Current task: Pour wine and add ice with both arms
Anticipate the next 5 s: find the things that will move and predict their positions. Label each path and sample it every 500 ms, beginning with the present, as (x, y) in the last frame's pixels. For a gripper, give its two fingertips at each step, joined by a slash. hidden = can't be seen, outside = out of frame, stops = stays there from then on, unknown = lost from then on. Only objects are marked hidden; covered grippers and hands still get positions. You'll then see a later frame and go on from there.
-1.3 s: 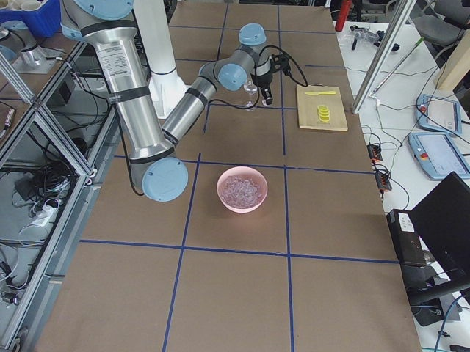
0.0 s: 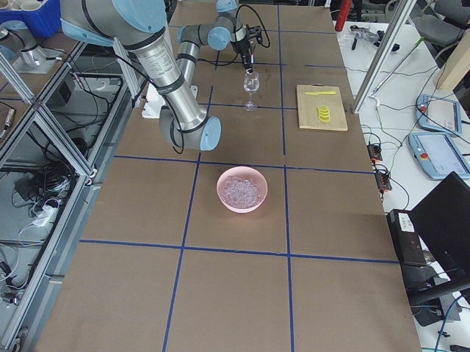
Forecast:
clear ice cube: (250, 71) (249, 72) (249, 73) (250, 74) (251, 75) (251, 76) hidden hidden hidden hidden (251, 89)
robot's right gripper: (251, 70)/(251, 73) (249, 71)/(250, 75) (250, 72)/(251, 75) (251, 72)/(252, 75) (250, 67)/(252, 77) (252, 69)/(254, 81) (260, 92)/(266, 103) (269, 127)/(278, 140) (259, 177)/(265, 196) (244, 211)/(246, 234) (234, 216)/(234, 240)

